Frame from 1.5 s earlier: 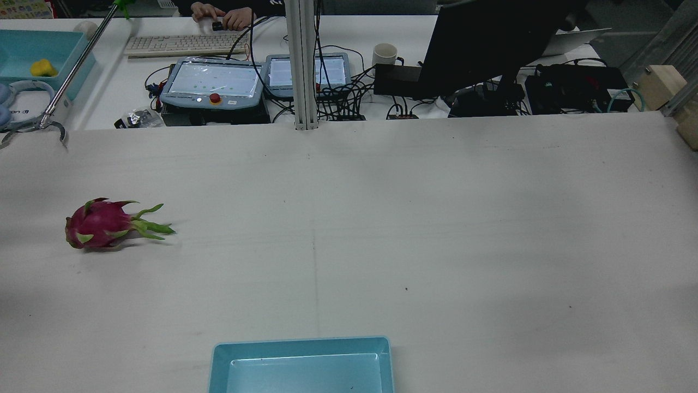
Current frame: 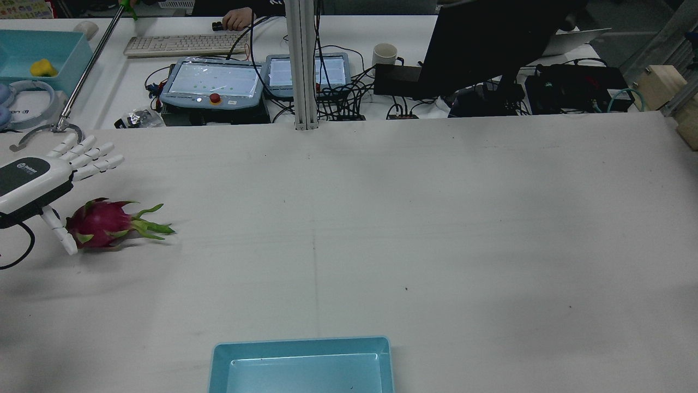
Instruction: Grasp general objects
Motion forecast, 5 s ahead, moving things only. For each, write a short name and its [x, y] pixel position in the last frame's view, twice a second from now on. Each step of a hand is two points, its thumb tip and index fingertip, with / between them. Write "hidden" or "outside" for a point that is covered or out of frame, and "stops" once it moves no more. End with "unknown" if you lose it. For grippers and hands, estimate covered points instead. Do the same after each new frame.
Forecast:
pink dragon fruit: [108, 224] [108, 224] [108, 224] [107, 226] [108, 228] [120, 221] [165, 227] [198, 265] [224, 316] [251, 367] [262, 376]
white robot hand: [73, 252]/[122, 158] [75, 256]/[119, 172] [78, 260]/[115, 185] [80, 261]/[106, 201] [82, 264]/[101, 205] [93, 259]/[114, 197] [137, 261]/[166, 201] [163, 295]/[203, 238] [181, 341]/[233, 287] [198, 387]/[262, 336] [205, 392]/[275, 348]

